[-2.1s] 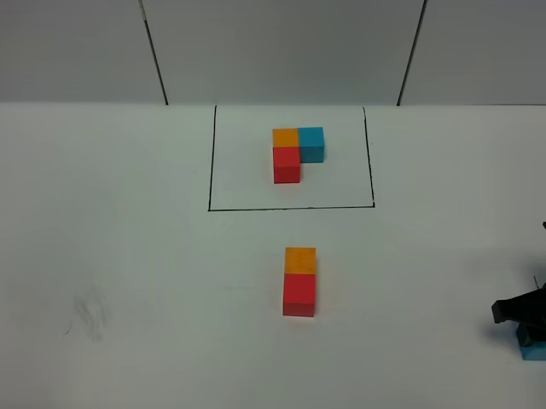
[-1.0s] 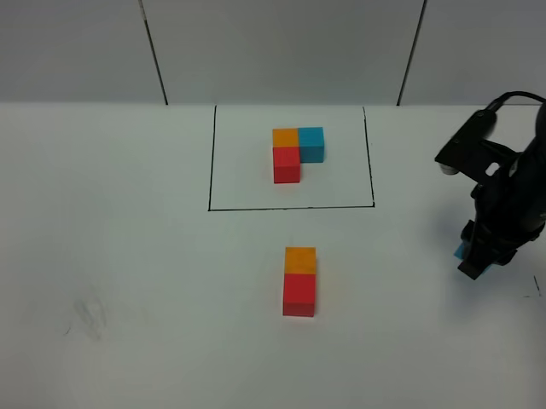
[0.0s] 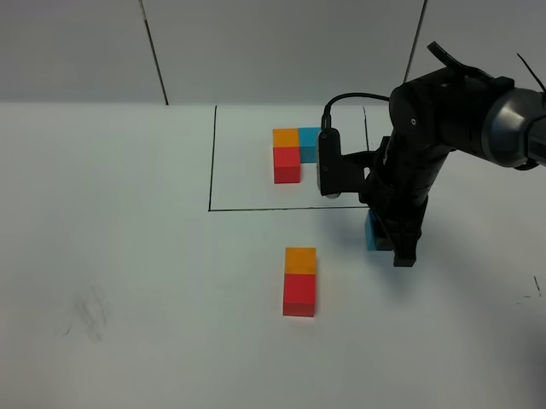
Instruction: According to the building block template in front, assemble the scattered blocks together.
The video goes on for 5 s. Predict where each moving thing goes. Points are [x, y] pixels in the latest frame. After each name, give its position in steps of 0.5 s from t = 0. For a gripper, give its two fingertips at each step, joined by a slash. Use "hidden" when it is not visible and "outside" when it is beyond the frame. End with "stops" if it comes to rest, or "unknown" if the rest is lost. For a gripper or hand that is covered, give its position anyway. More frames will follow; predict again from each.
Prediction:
blue cube: [381, 231] [355, 240] [345, 245] [340, 252] [336, 253] [337, 259] [336, 262] [334, 264] stops
black robot gripper: [384, 248]/[381, 222] [359, 257]/[356, 231] [347, 262]/[346, 237] [342, 269]/[341, 243] [337, 269]/[337, 244] [338, 275]/[338, 249] [336, 279]/[337, 253] [333, 281]/[335, 255] [331, 283]/[333, 257] stops

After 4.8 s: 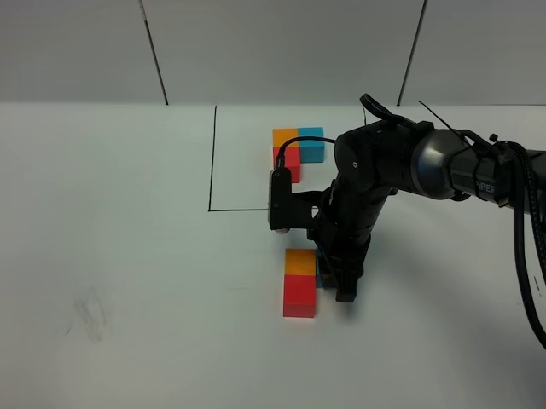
black robot gripper: [330, 285]/[333, 258] [330, 285]/[333, 258] [330, 285]/[333, 258] [330, 285]/[333, 259] [331, 292]/[334, 258] [333, 302]/[336, 254] [341, 305]/[343, 246] [364, 291]/[363, 234] outside outside outside

